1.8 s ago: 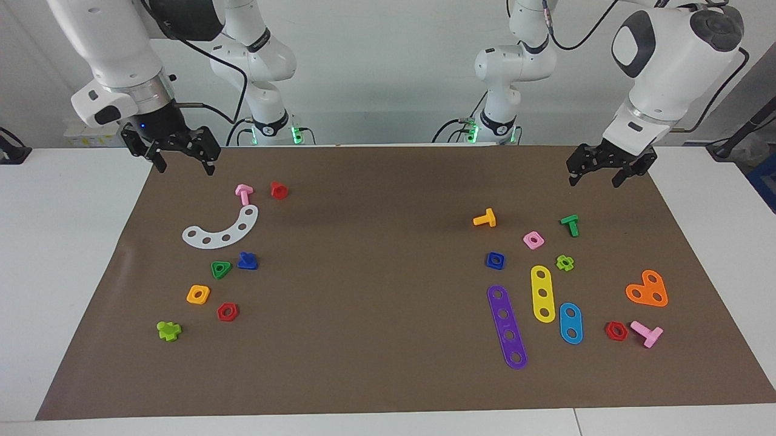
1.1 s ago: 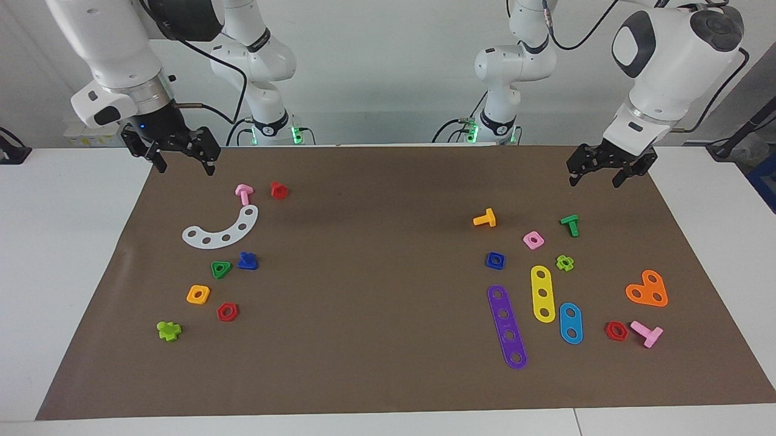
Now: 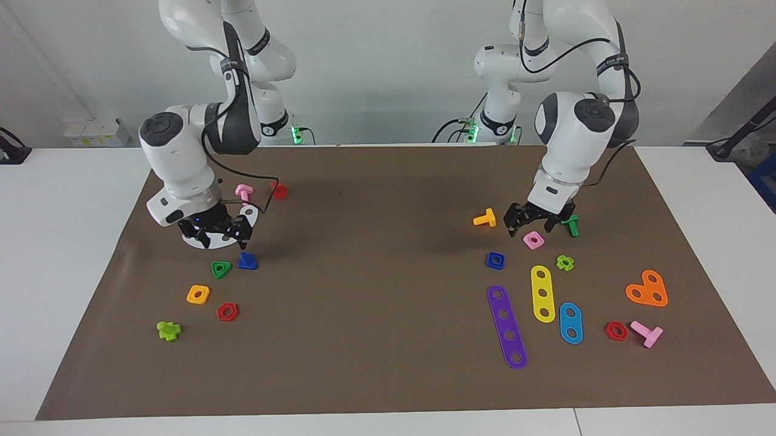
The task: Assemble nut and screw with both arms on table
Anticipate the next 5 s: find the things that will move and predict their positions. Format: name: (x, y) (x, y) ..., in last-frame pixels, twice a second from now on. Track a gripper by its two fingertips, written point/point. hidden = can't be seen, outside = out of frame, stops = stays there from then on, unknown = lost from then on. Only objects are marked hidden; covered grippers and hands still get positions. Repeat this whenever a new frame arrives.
blue triangular-head screw: (247, 262) (247, 262) (247, 262) (256, 251) (261, 247) stops
blue square nut: (495, 260) (495, 260) (495, 260) (495, 260) (499, 261) (528, 247) (560, 229) (569, 219) (577, 211) (582, 208) (583, 207)
robot's left gripper: (514, 235)/(547, 230) (490, 257)/(522, 261) (487, 260)/(514, 269) (488, 261)/(511, 269) (491, 263)/(507, 268) (502, 254)/(518, 259) (553, 227)/(571, 229) (563, 215)/(581, 214) (569, 213)/(587, 211) (574, 209)/(592, 208) (573, 209)/(592, 208)
robot's right gripper: (209, 247)/(242, 248) (226, 264)/(254, 264) (237, 264)/(256, 264) (252, 262)/(253, 262) (251, 259)/(254, 259) (258, 252)/(264, 251) (258, 251)/(267, 250) (256, 251)/(268, 249) (253, 248)/(265, 246) (253, 244)/(265, 242) (256, 242)/(263, 241)

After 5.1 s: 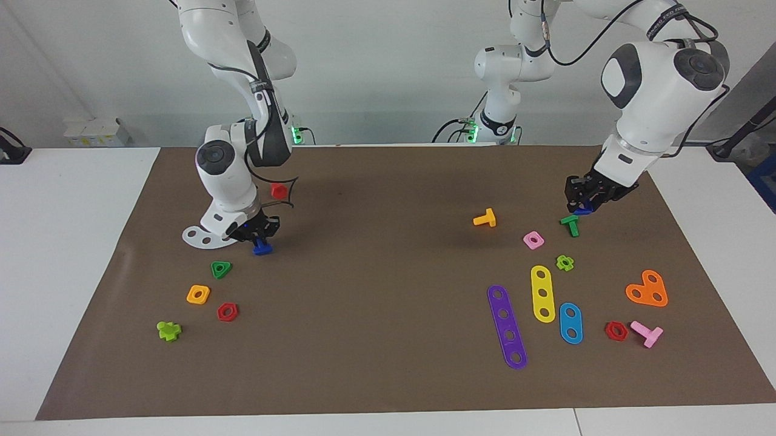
blue triangular-head screw: (262, 247) (324, 251) (375, 259) (384, 263) stops
blue square nut: (583, 207) (582, 207) (581, 207) (573, 207) (524, 212) (451, 230) (401, 248) (383, 258) stops
robot's left gripper: (573, 209)/(592, 208) (573, 209)/(592, 208) (572, 209)/(591, 208) (567, 209)/(586, 208) (512, 213)/(530, 211) (441, 233)/(458, 230) (390, 253)/(406, 250) (371, 262)/(387, 259) (376, 262)/(391, 258) stops
robot's right gripper: (257, 244)/(264, 243) (321, 248)/(328, 248) (372, 256)/(379, 257) (376, 257)/(391, 259) (317, 254)/(352, 261) (200, 219)/(238, 226) (159, 179)/(201, 184) (156, 161)/(202, 164) (169, 162)/(215, 162) stops

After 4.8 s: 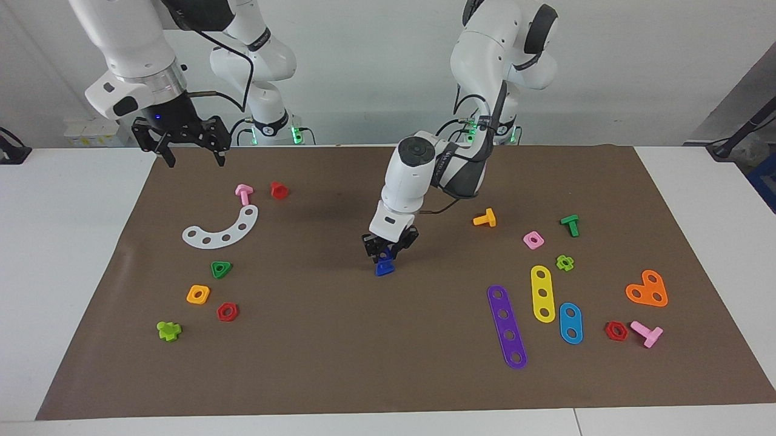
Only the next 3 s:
robot's left gripper: (376, 262)/(391, 258) (381, 264)/(396, 260) (380, 266)/(403, 260) (421, 277)/(453, 266) (505, 253)/(539, 248) (562, 224)/(596, 224) (575, 192)/(615, 192)

